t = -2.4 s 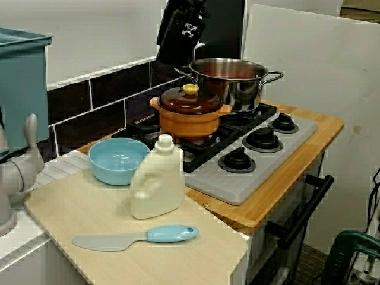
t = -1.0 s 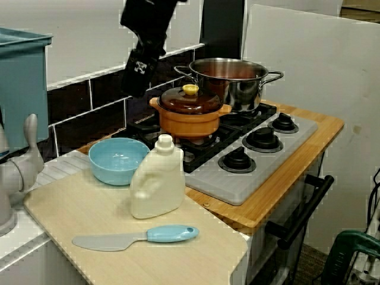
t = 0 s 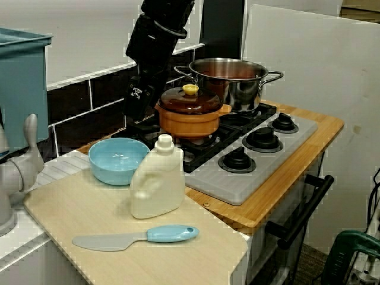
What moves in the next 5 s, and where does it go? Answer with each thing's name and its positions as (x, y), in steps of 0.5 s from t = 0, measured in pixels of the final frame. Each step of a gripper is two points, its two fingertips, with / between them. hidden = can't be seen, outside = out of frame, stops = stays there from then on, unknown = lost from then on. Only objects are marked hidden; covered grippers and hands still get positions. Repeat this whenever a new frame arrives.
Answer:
light blue bowl: (119, 162) (119, 162) (119, 162) (119, 162) (119, 162) (118, 159) (114, 143) (109, 116) (102, 81) (100, 51) (118, 37)
black robot gripper: (133, 119)/(147, 110) (128, 129)/(141, 120) (123, 140)/(136, 130) (121, 148)/(132, 140) (122, 156)/(129, 149) (122, 159)/(127, 153) (120, 141)/(124, 136) (115, 114)/(120, 110) (108, 80)/(114, 76) (106, 51)/(112, 47) (124, 38)/(130, 35)

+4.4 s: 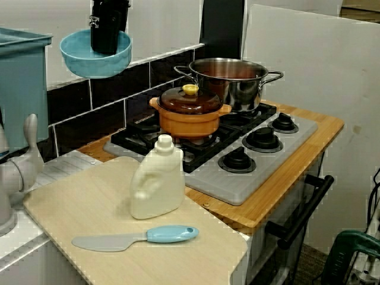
light blue bowl: (96, 53) (114, 40) (132, 27) (152, 26) (164, 25) (163, 22) (162, 20) (157, 25) (161, 28) (179, 28) (197, 27)
black robot gripper: (103, 53)/(109, 50) (121, 40)/(126, 37) (138, 27)/(144, 24) (157, 27)/(163, 24) (169, 25)/(174, 23) (169, 21)/(174, 18) (169, 16)/(174, 14) (163, 24)/(168, 21) (165, 29)/(170, 26) (182, 29)/(187, 26) (198, 29)/(203, 26)

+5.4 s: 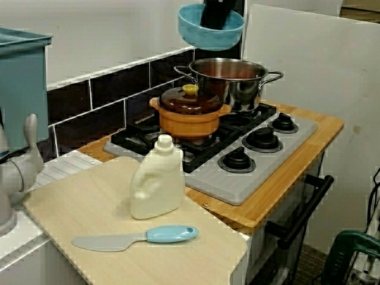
light blue bowl: (211, 27) (222, 27) (233, 27) (232, 27) (224, 25) (216, 24) (208, 21) (198, 16) (189, 10) (190, 6) (197, 3)
black robot gripper: (211, 28)/(216, 26) (222, 29)/(226, 27) (232, 29)/(236, 27) (231, 29)/(236, 26) (224, 27)/(229, 24) (217, 25)/(222, 22) (210, 21)/(214, 19) (202, 16)/(206, 14) (193, 10)/(197, 8) outside outside

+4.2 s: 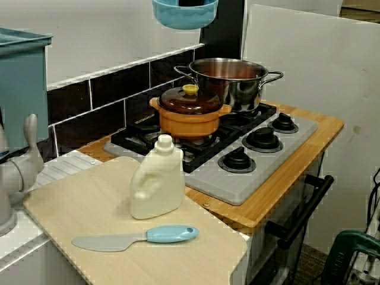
light blue bowl: (185, 8) (193, 5) (200, 1) (214, 0) (231, 1) (240, 3) (250, 6) (254, 7) (255, 8) (255, 8) (251, 4)
black robot gripper: (190, 8)/(194, 6) outside outside outside (234, 1)/(237, 0) (243, 3)/(247, 2) (252, 5)/(256, 3) (256, 7)/(260, 5) (257, 8)/(260, 6) (258, 8)/(261, 7) outside

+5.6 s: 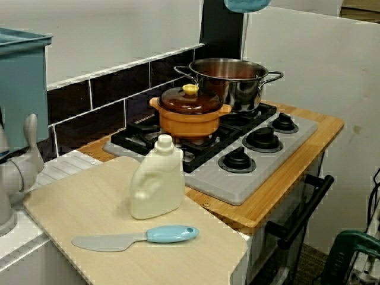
light blue bowl: (247, 0) (242, 0) (238, 0) hidden hidden hidden hidden (218, 0) stops

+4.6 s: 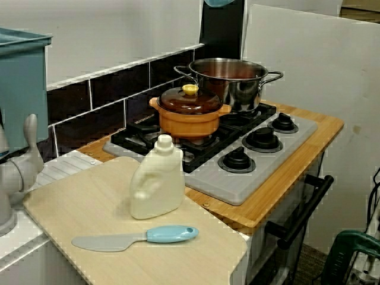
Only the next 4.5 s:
light blue bowl: (220, 0) (219, 0) (218, 0) (217, 0) (218, 0) (219, 0) (220, 0) (224, 0) (227, 0) (229, 0)

